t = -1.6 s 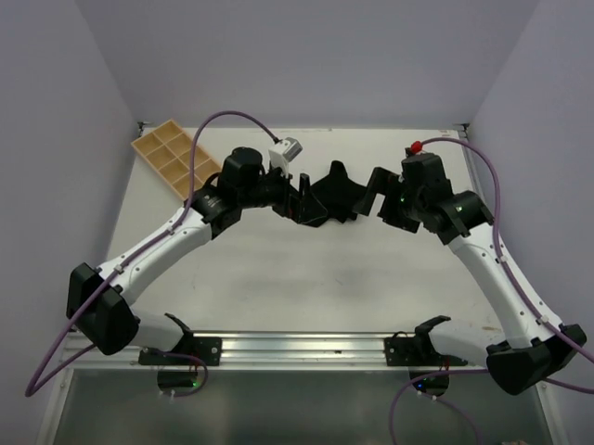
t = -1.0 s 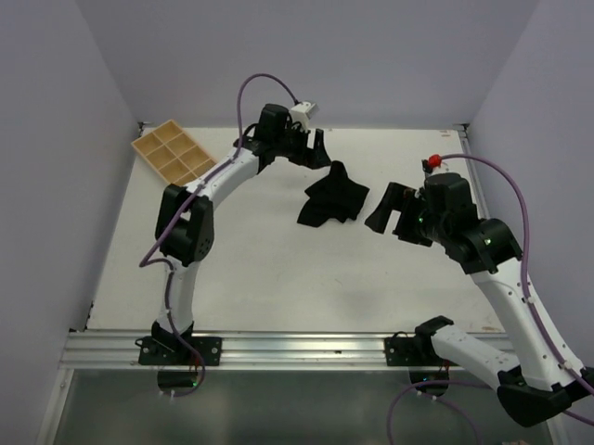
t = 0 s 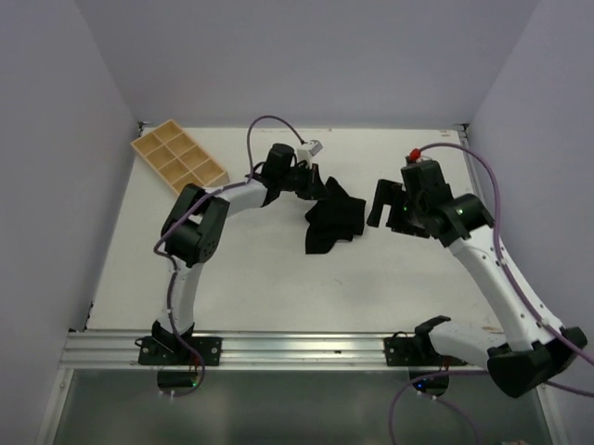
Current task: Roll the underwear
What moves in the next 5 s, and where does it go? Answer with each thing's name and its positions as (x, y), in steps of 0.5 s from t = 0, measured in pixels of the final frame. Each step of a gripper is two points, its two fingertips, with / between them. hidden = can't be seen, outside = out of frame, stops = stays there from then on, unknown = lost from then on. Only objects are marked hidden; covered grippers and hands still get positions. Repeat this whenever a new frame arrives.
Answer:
black underwear: (334, 216) (325, 225) (315, 234) (307, 242) (307, 248) (301, 257) (301, 257) (301, 257) (304, 259) (305, 251) (303, 245)
robot's left gripper: (330, 195)/(330, 195) (304, 235)/(307, 237) (299, 241)/(303, 242) (301, 240)/(301, 241) (300, 239)/(300, 239) (288, 261)/(292, 262) (270, 223)/(283, 225) (273, 229)/(284, 229) (282, 231)/(282, 231) (280, 220)/(280, 220) (266, 202)/(266, 202)
robot's right gripper: (369, 220)/(402, 227) (322, 203)/(344, 207) (304, 205)/(318, 209) (298, 208)/(302, 209) (299, 207)/(304, 209) (298, 213)/(308, 215) (313, 222)/(327, 225) (280, 251)/(295, 251) (285, 252)/(289, 252) (312, 246)/(312, 246) (354, 227)/(354, 227)

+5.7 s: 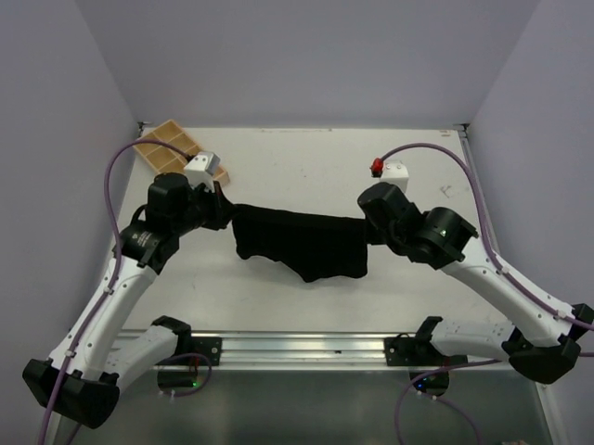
black underwear: (302, 241) (307, 235) (314, 233) (315, 232) (315, 232) (308, 236) (304, 238) stops
robot's left gripper: (236, 208)/(236, 208) (255, 200)/(255, 200) (266, 172)/(281, 174) (249, 236)/(263, 238) (258, 246)/(258, 246) (240, 253)/(242, 254) (245, 195)/(263, 195) (249, 194)/(266, 193) (246, 194)/(263, 193) (253, 203)/(267, 201) (266, 202)/(266, 202)
robot's right gripper: (370, 224)/(370, 224) (364, 210)/(364, 210) (362, 196)/(375, 198) (364, 251)/(375, 252) (367, 257)/(367, 257) (377, 272)/(377, 272) (355, 217)/(370, 219) (349, 216)/(361, 217) (353, 216)/(353, 216) stops

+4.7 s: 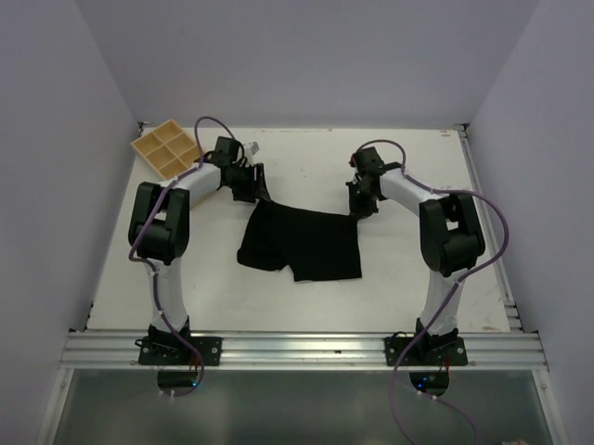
black underwear: (302, 241) (304, 231) (317, 153) (305, 231) (305, 231) (305, 231) (304, 234) (303, 241) stops
robot's left gripper: (256, 201)/(269, 200) (266, 191)/(266, 191) (261, 128)/(261, 128) (252, 232)/(255, 232) (238, 217)/(253, 215) (252, 210)/(265, 209) (252, 218)/(265, 217) (249, 216)/(262, 216) (248, 253)/(261, 253) (242, 235)/(258, 235) (248, 247)/(263, 247)
robot's right gripper: (352, 220)/(352, 220) (357, 210)/(357, 210) (370, 147)/(370, 147) (358, 250)/(363, 250) (347, 236)/(359, 237) (345, 240)/(356, 241) (343, 264)/(354, 262) (345, 262)/(357, 261) (353, 276)/(364, 277) (352, 254)/(363, 255) (358, 245)/(365, 247)

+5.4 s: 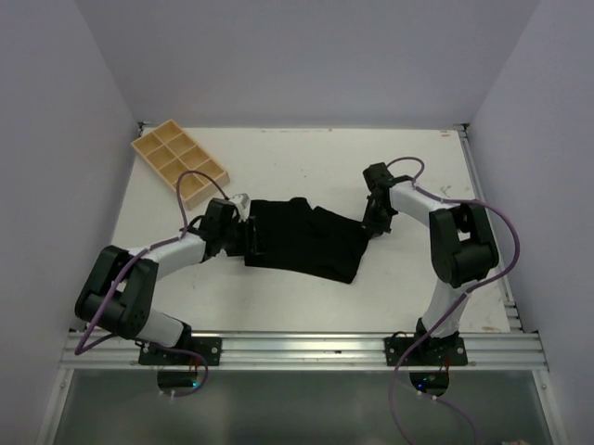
black underwear: (305, 238) (310, 236) (312, 235) (312, 235) (312, 235) (314, 236) (328, 241) (340, 247) (340, 252) (336, 251) (333, 250)
robot's left gripper: (250, 251)/(264, 250) (251, 229)/(266, 228) (316, 236)/(331, 244) (336, 251)/(352, 263) (338, 265)/(353, 279) (338, 271)/(353, 283) (349, 278)/(349, 278) (369, 279)/(369, 279) (352, 270)/(352, 270) (327, 269)/(327, 269) (318, 266)/(318, 266)
robot's right gripper: (369, 237)/(370, 237) (372, 242)/(376, 244) (377, 230)/(384, 233) (375, 237)/(382, 241) (374, 234)/(382, 238) (373, 236)/(380, 240) (378, 240)/(378, 240) (406, 239)/(406, 239) (396, 226)/(396, 226) (372, 219)/(372, 219) (354, 211)/(354, 211)

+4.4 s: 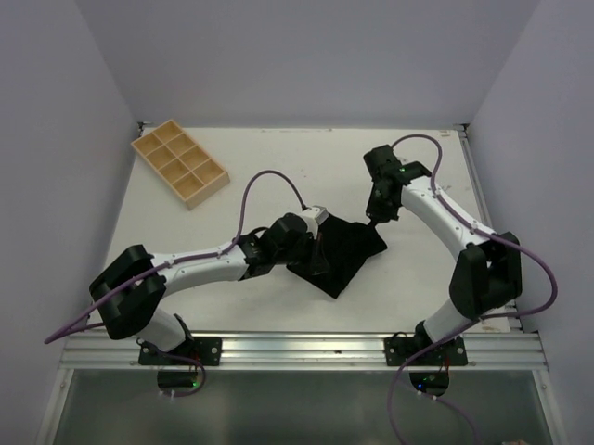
black underwear: (337, 251) (333, 250) (329, 246) (325, 241) (323, 238) (322, 237) (323, 239) (323, 242) stops
robot's left gripper: (328, 267)/(328, 267) (319, 267)/(319, 267) (314, 262)/(315, 262) (306, 263)/(307, 263) (279, 255)/(291, 255) (285, 238)/(298, 239) (287, 247)/(294, 247) (291, 262)/(298, 262) (279, 220)/(289, 218) (280, 208)/(287, 206) (287, 211)/(294, 210)
robot's right gripper: (376, 220)/(376, 221) (356, 211)/(356, 211) (346, 205)/(346, 205) (338, 208)/(338, 208) (318, 200)/(326, 200) (313, 202)/(323, 202) (308, 203)/(317, 204) (301, 205)/(311, 206) (305, 203)/(314, 204) (298, 208)/(306, 209) (303, 210)/(310, 211)

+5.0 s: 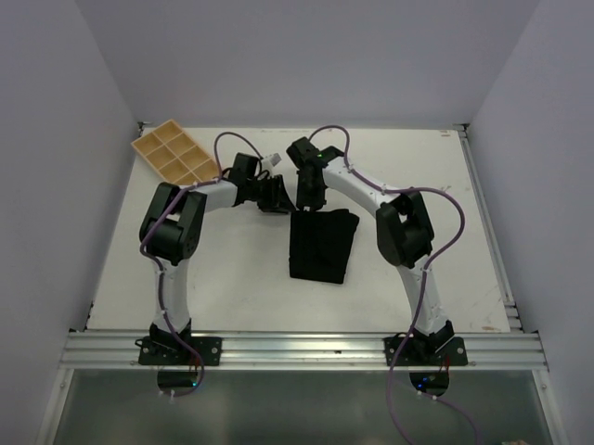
robot's left gripper: (288, 211)/(295, 210) (296, 214)/(296, 214) (297, 214)/(297, 214) (297, 213)/(297, 213) (292, 212)/(297, 211) (285, 209)/(293, 207) (292, 218)/(299, 216) (295, 221)/(295, 221) (294, 221)/(294, 221) stops
robot's right gripper: (303, 210)/(310, 211) (303, 218)/(308, 218) (301, 222)/(301, 222) (297, 222)/(298, 222) (294, 226)/(303, 226) (301, 236)/(308, 236) (285, 261)/(291, 260) (286, 267)/(292, 265) (291, 260)/(296, 259) (294, 272)/(299, 270) (285, 273)/(292, 271)

